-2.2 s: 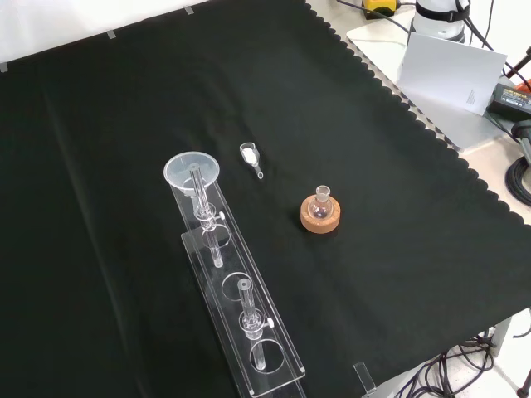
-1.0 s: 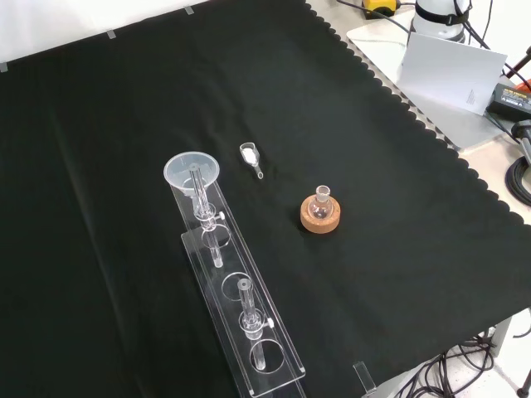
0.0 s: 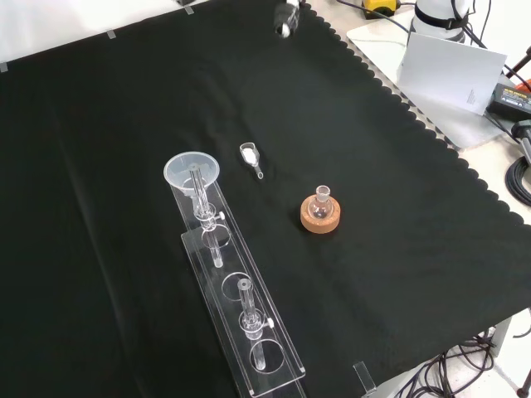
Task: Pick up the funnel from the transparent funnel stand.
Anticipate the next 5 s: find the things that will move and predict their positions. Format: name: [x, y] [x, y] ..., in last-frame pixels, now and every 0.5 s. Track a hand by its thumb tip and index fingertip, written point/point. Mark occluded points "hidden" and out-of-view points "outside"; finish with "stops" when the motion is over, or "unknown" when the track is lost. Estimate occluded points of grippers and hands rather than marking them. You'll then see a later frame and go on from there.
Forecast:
white five-fingered robot hand: [284, 35]/[184, 3] [265, 70]/[165, 47] [260, 95]/[161, 76] [256, 127]/[157, 115] [252, 147]/[157, 138] [252, 161]/[158, 155] [255, 168]/[161, 164] [259, 174]/[164, 173] [253, 179]/[158, 179] [244, 182]/[150, 185] [237, 182]/[145, 182]

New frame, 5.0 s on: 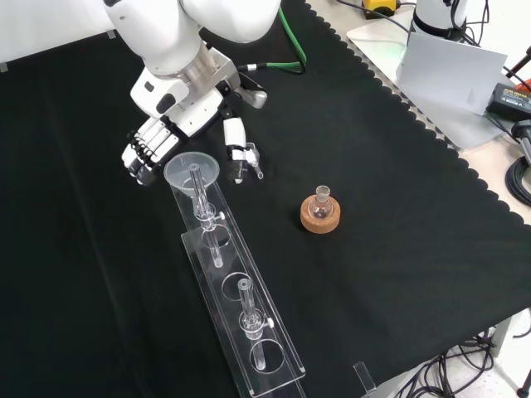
translucent plastic funnel: [192, 180] [192, 180] [192, 180] [193, 180] [195, 179] [196, 179] [200, 177] [204, 175] [204, 170] [202, 160] [202, 143]
glass tube with bulb: [206, 216] [206, 216] [206, 216] [206, 215] [208, 215] [209, 214] [212, 213] [216, 212] stops
white five-fingered robot hand: [237, 182]/[145, 182] [247, 185]/[154, 188] [253, 187]/[161, 192] [249, 187]/[157, 189] [247, 189]/[155, 190] [245, 188]/[157, 188] [243, 188]/[161, 188] [240, 187]/[166, 186] [239, 181]/[169, 179] [237, 170]/[167, 167] [238, 153]/[167, 149]

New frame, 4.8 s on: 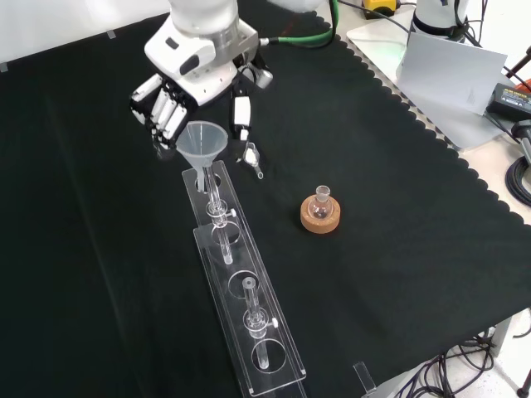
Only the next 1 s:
translucent plastic funnel: [202, 151] [202, 131] [209, 110]
white five-fingered robot hand: [236, 161]/[166, 158] [241, 141]/[168, 136] [249, 120]/[175, 113]

